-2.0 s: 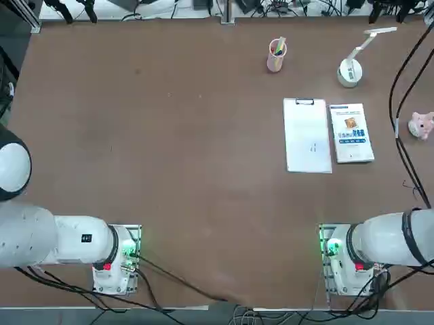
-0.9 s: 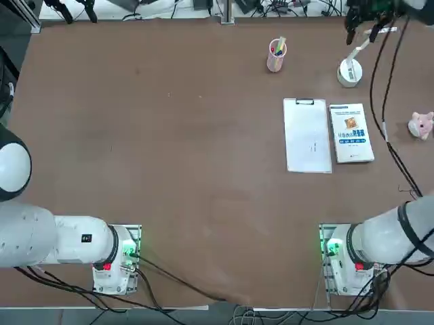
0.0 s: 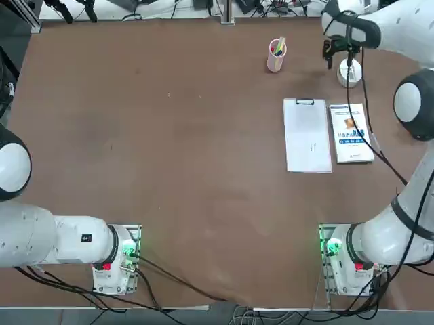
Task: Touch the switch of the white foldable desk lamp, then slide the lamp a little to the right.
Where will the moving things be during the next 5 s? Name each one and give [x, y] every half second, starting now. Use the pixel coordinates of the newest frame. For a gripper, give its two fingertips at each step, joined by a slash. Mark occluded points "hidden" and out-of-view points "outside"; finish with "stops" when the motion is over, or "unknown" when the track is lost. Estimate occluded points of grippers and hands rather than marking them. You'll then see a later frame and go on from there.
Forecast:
right gripper: [330, 68]/[349, 67] [325, 75]/[343, 73] [328, 75]/[346, 73] [331, 75]/[349, 73] [332, 75]/[349, 73] [330, 75]/[348, 74] stops

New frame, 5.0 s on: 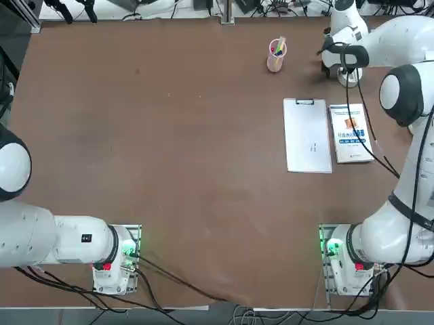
right gripper: [328, 78]/[349, 74] [327, 77]/[348, 73] [323, 72]/[345, 69] [326, 64]/[348, 62] [336, 57]/[357, 53] [346, 52]/[366, 48] [357, 53]/[372, 45] [362, 55]/[371, 44] [364, 56]/[369, 43] [366, 57]/[367, 42] [363, 54]/[364, 43]

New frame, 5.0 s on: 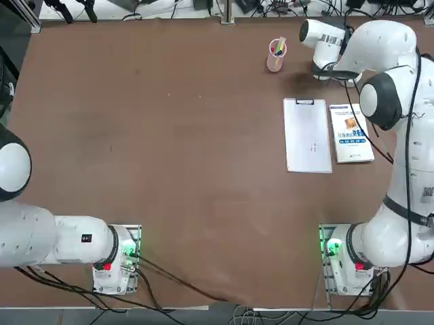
white foldable desk lamp: [359, 58] [359, 58] [362, 58] [374, 66] [385, 74] [390, 74] [390, 77] stops
right gripper: [363, 54]/[364, 43] [361, 51]/[361, 47] [364, 51]/[365, 47] [375, 60]/[377, 57] [387, 70]/[390, 66] [391, 69]/[395, 66] [391, 72]/[395, 68] [392, 74]/[395, 71] [391, 76]/[396, 72] [386, 78]/[397, 71] [382, 80]/[399, 69]

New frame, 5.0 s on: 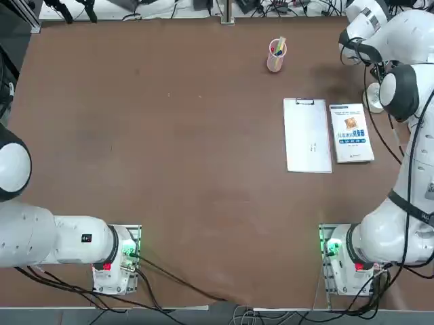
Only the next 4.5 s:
right gripper: [382, 80]/[399, 69] [378, 81]/[397, 68] [374, 69]/[393, 58] [357, 57]/[381, 49] [346, 45]/[372, 37] [349, 43]/[375, 33] [353, 41]/[379, 30] [356, 39]/[382, 27] [359, 24]/[386, 18] [360, 16]/[388, 13]

